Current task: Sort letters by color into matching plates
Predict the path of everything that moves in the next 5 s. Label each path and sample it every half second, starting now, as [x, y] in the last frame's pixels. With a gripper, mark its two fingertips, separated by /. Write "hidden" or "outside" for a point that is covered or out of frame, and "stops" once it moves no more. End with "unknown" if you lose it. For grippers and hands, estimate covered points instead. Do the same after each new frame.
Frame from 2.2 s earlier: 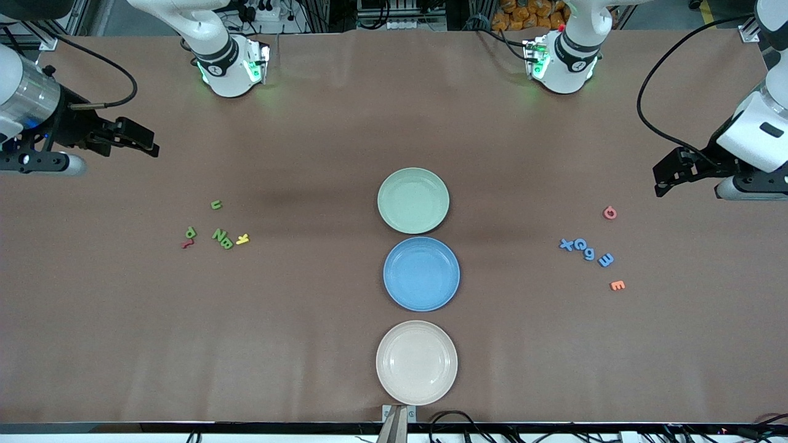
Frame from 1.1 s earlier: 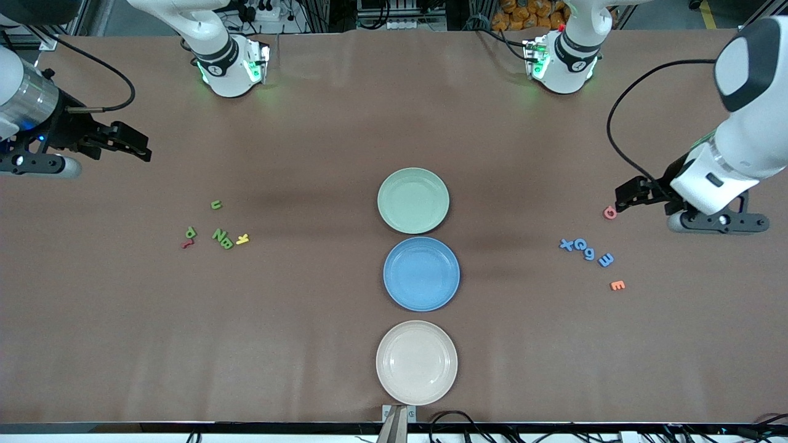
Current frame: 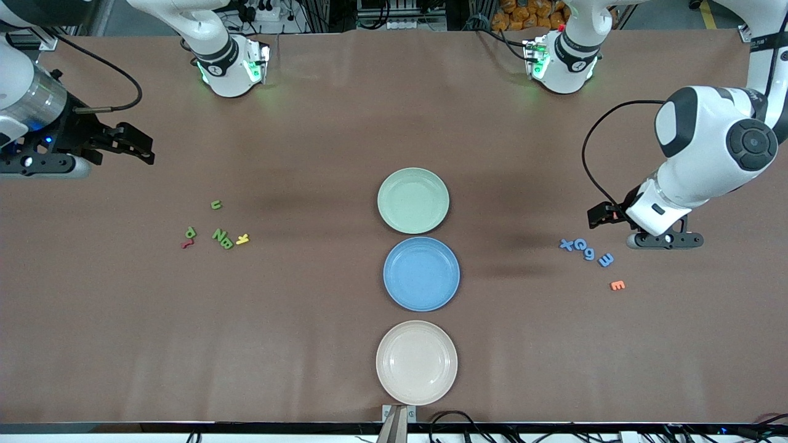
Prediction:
robot's left gripper: [592, 226]/[629, 226] [588, 233]/[624, 232] [596, 239]/[630, 238] [592, 249]/[625, 247] [589, 252]/[621, 249] [590, 256]/[623, 251] [583, 258]/[616, 253] [580, 255]/[612, 251] [582, 242]/[615, 238] [580, 248]/[613, 243] [571, 259]/[603, 253]
robot's right gripper: [105, 160]/[152, 160] [105, 162]/[154, 159] [105, 162]/[154, 160] [107, 162]/[155, 159] [111, 162]/[159, 159] [117, 158]/[162, 161] [115, 157]/[159, 161] [111, 162]/[156, 165] [96, 168]/[141, 173] [80, 177]/[124, 184] [73, 181]/[119, 189]

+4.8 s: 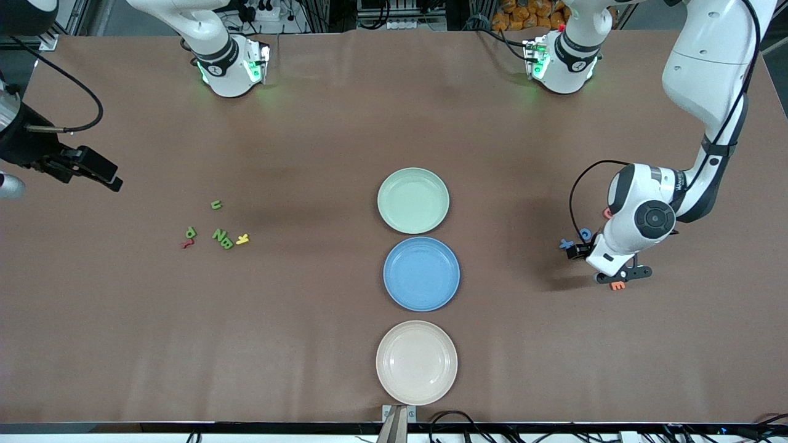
blue lowercase letter g: hidden hidden hidden hidden hidden [576, 264] [549, 265] [507, 262] [463, 258] [420, 255] [400, 263]
robot's left gripper: [574, 256]/[606, 251] [571, 259]/[602, 253] [569, 256]/[599, 251] [570, 257]/[597, 251] [577, 258]/[588, 256] [572, 264]/[581, 262] [542, 264]/[551, 262] [499, 261]/[508, 258] [455, 259]/[464, 256] [419, 256]/[429, 252] [418, 264]/[447, 254]
robot's right gripper: [74, 179]/[119, 187] [80, 181]/[127, 188] [80, 180]/[128, 187] [101, 181]/[146, 186] [130, 194]/[173, 198] [157, 212]/[196, 213] [178, 222]/[214, 216] [189, 232]/[218, 216] [196, 238]/[218, 220] [205, 239]/[221, 223] [207, 237]/[221, 220]

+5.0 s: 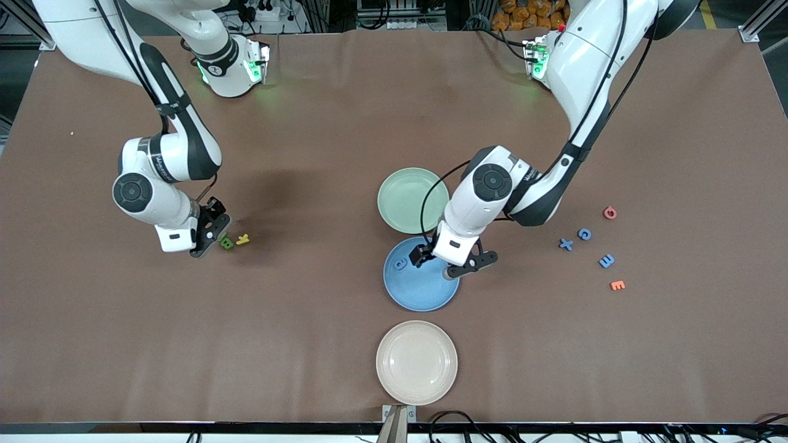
robot's left gripper: [418, 264]/[447, 254] [445, 268]/[477, 259] [475, 261]/[509, 258] [508, 246]/[541, 249] [534, 237]/[566, 246] [550, 239]/[582, 249] [549, 239]/[579, 251] [558, 244]/[578, 251] [563, 246]/[576, 250] [549, 246]/[560, 249] [530, 251]/[542, 252]
robot's right gripper: [207, 237]/[221, 220] [208, 238]/[221, 220] [212, 237]/[224, 221] [214, 240]/[225, 223] [215, 242]/[225, 226] [215, 242]/[222, 230] [214, 242]/[219, 232] [202, 242]/[208, 232] stops

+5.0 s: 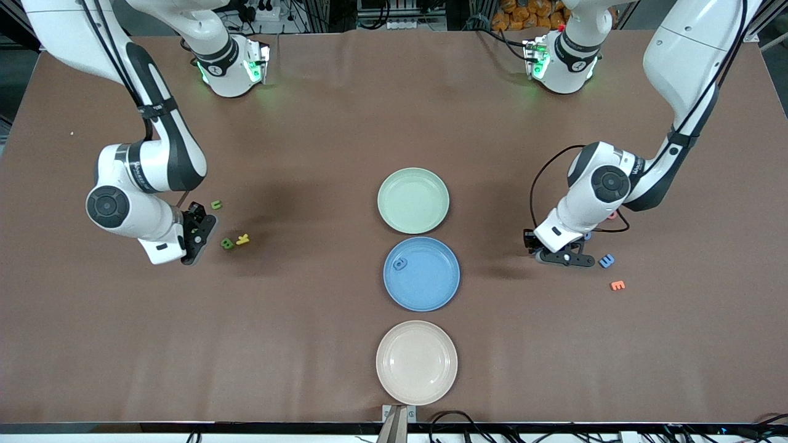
robot's left gripper: [530, 251]/[542, 252] [491, 253]/[503, 253] [449, 261]/[461, 259] [436, 261]/[447, 259] [432, 268]/[457, 263] [438, 269]/[468, 263] [455, 262]/[488, 261] [484, 260]/[519, 261] [512, 252]/[547, 253] [553, 240]/[588, 237] [572, 248]/[607, 242]
robot's right gripper: [199, 239]/[205, 228] [218, 237]/[225, 227] [250, 230]/[259, 221] [290, 217]/[300, 209] [332, 205]/[343, 198] [359, 202]/[370, 197] [377, 199]/[388, 194] [389, 198]/[400, 196] [393, 198]/[407, 197] [380, 201]/[412, 200] [350, 191]/[384, 192]

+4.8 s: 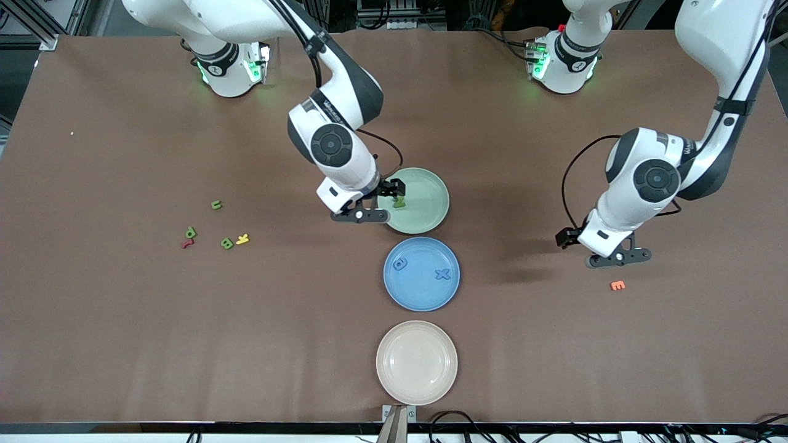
robot's left gripper: [564, 246]/[598, 241] [587, 246]/[623, 239] [600, 236]/[632, 225] [594, 239]/[620, 220] [582, 247]/[604, 227] [579, 253]/[595, 230] [572, 250]/[588, 228] [573, 250]/[589, 228] [578, 244]/[585, 235] [579, 245]/[585, 237] [564, 259]/[571, 252]
robot's right gripper: [362, 195]/[396, 195] [320, 191]/[356, 190] [273, 196]/[308, 191] [239, 212]/[273, 198] [212, 225]/[242, 209] [201, 236]/[229, 220] [205, 241]/[229, 225] [206, 244]/[226, 229] [210, 245]/[227, 233] stops

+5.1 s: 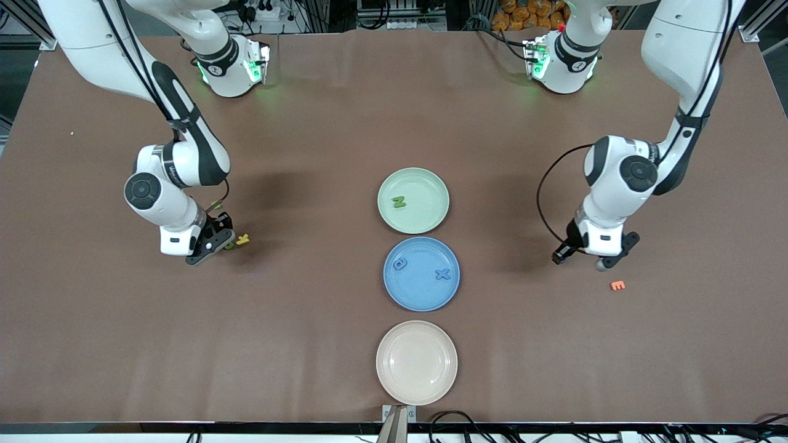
robot's left gripper: [556, 262]/[564, 254] [512, 269]/[522, 264] [469, 274]/[478, 268] [446, 274]/[456, 269] [431, 273]/[452, 263] [452, 284]/[477, 268] [504, 295]/[533, 281] [560, 279]/[596, 271] [588, 262]/[626, 262] [591, 253]/[627, 263] [591, 253]/[626, 265]
robot's right gripper: [214, 247]/[227, 237] [216, 247]/[229, 237] [217, 248]/[230, 238] [221, 246]/[229, 240] [220, 247]/[227, 241] [214, 244]/[222, 238] [236, 240]/[244, 235] [282, 226]/[291, 222] [324, 212]/[334, 209] [357, 205]/[366, 204] [375, 197]/[384, 197]

